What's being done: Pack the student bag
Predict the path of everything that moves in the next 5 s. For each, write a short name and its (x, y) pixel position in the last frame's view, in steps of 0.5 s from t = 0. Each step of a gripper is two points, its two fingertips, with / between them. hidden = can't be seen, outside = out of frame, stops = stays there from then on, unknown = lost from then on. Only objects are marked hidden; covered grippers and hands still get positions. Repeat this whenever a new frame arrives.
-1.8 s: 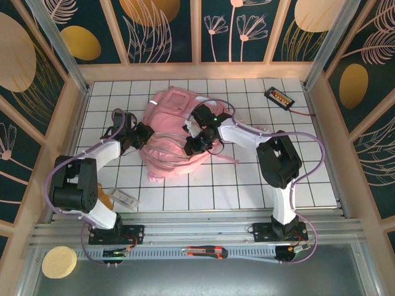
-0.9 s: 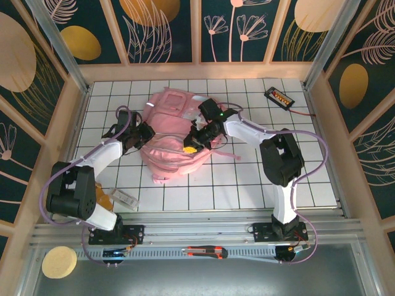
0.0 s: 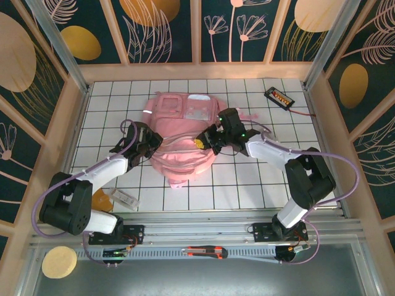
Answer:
pink backpack: (184, 134) (187, 134) (183, 132) (185, 132) (186, 132) (186, 132) (185, 132) (183, 132) (180, 133) (177, 135) (173, 134)
robot's left gripper: (160, 140)/(160, 139) (164, 138)/(164, 137) (161, 137)/(161, 136) (164, 135)/(164, 134) (164, 134)/(164, 134) (163, 134)/(164, 134) (162, 135)/(163, 134) (157, 136)/(169, 132) (147, 136)/(168, 135) (163, 134)/(179, 133) (167, 139)/(178, 139)
robot's right gripper: (195, 142)/(195, 143) (185, 142)/(185, 142) (179, 135)/(182, 143) (197, 129)/(203, 138) (203, 134)/(211, 141) (199, 130)/(206, 136) (200, 129)/(200, 130) (194, 124)/(194, 124) (188, 124)/(189, 125) (186, 124)/(187, 125) (182, 121)/(182, 122)

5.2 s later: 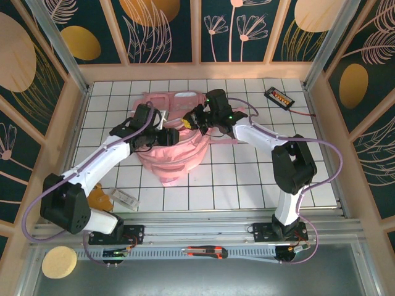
pink backpack: (172, 134) (171, 133) (172, 130) (173, 128) (175, 127) (178, 128) (185, 131) (188, 133) (189, 133) (191, 130) (191, 130)
robot's left gripper: (165, 137)/(177, 137) (160, 135)/(173, 136) (160, 133)/(171, 134) (170, 131)/(171, 131) (167, 130)/(167, 131) (148, 130)/(148, 130) (157, 132)/(157, 132) (169, 137)/(169, 137) (169, 139)/(169, 139) (160, 137)/(170, 139) (167, 142)/(184, 146)
robot's right gripper: (182, 121)/(182, 122) (181, 121)/(181, 121) (181, 121)/(181, 121) (183, 120)/(183, 120) (187, 121)/(187, 122) (194, 125)/(194, 126) (201, 120)/(204, 125) (188, 119)/(192, 127) (189, 127)/(189, 127) (196, 127)/(196, 128) (195, 125)/(195, 126)

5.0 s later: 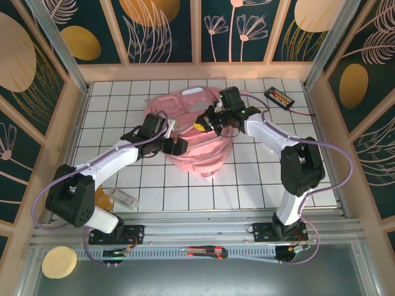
robot's left gripper: (168, 141)/(184, 146) (173, 135)/(185, 138) (173, 138)/(184, 142) (175, 143)/(181, 145) (173, 144)/(174, 144) (154, 136)/(155, 136) (156, 134)/(156, 134) (158, 138)/(158, 138) (159, 139)/(159, 139) (159, 142)/(159, 142) (152, 136)/(153, 136)
robot's right gripper: (195, 125)/(195, 126) (195, 126)/(195, 126) (195, 126)/(195, 126) (194, 126)/(194, 127) (195, 128)/(196, 129) (201, 131)/(201, 131) (198, 126)/(204, 134) (195, 125)/(200, 134) (188, 118)/(193, 127) (184, 130)/(185, 132) (191, 131)/(192, 132)

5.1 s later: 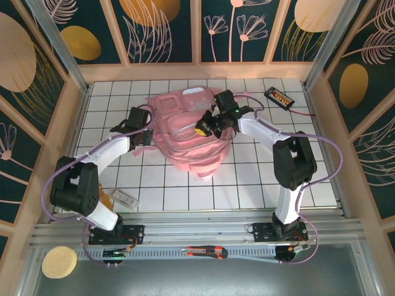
pink backpack: (191, 129) (193, 129) (193, 129) (193, 129) (192, 128) (187, 130) (184, 131) stops
robot's left gripper: (142, 134)/(143, 134) (143, 120)/(164, 125) (173, 117)/(192, 127) (185, 120)/(185, 121) (170, 115)/(171, 115) (165, 116)/(165, 116) (164, 115)/(165, 116) (164, 117)/(165, 118) (164, 120)/(165, 120) (165, 121)/(165, 121) (164, 124)/(165, 124)
robot's right gripper: (196, 130)/(197, 131) (194, 122)/(195, 123) (191, 115)/(192, 116) (191, 112)/(194, 116) (220, 86)/(232, 102) (231, 102)/(244, 116) (190, 162)/(204, 151) (164, 194)/(169, 174) (143, 206)/(145, 184) (130, 213)/(132, 191) (128, 213)/(132, 193)

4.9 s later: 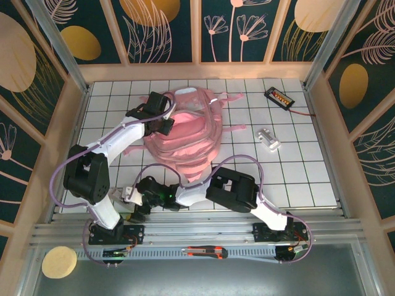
clear rectangular case: (123, 199) (125, 194) (124, 192) (137, 180) (153, 171) (182, 145) (199, 128) (194, 126) stops
robot's left gripper: (164, 124)/(165, 124) (164, 124)/(165, 124) (164, 124)/(165, 124) (164, 124)/(165, 124) (167, 120)/(167, 120) (169, 118)/(170, 118) (178, 124)/(179, 124) (178, 125)/(179, 125) (178, 124)/(178, 125) (179, 125)/(180, 125) (170, 127)/(183, 130)
robot's right gripper: (128, 215)/(132, 194) (131, 201)/(135, 189) (132, 197)/(135, 186) (146, 185)/(149, 177) (163, 180)/(167, 171) (192, 151)/(199, 145) (196, 132)/(204, 128) (190, 137)/(197, 132) (190, 133)/(199, 121) (203, 124)/(222, 115) (206, 123)/(222, 128)

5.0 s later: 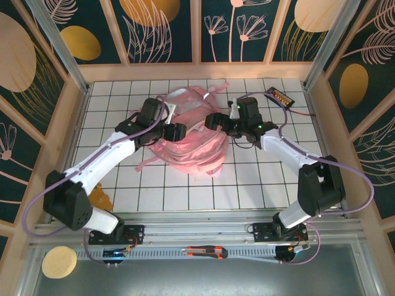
orange wallet: (99, 200) (99, 200) (99, 200) (99, 200) (101, 199) (116, 190) (144, 169) (172, 149) (181, 135) (184, 134) (186, 133)
robot's left gripper: (170, 127)/(183, 130) (116, 166)/(138, 156) (106, 198)/(125, 182) (98, 201)/(115, 187) (108, 196)/(118, 188) (115, 190)/(115, 190) (147, 163)/(148, 163) (175, 142)/(176, 142) (185, 133)/(185, 132) (187, 130)/(188, 130) (190, 132)/(190, 132)
robot's right gripper: (206, 123)/(222, 128) (190, 122)/(205, 129) (186, 126)/(201, 131) (189, 130)/(203, 134) (196, 126)/(209, 132) (196, 130)/(209, 135) (197, 131)/(211, 136) (195, 149)/(208, 148) (187, 148)/(197, 146) (184, 145)/(194, 143) (181, 145)/(192, 141)

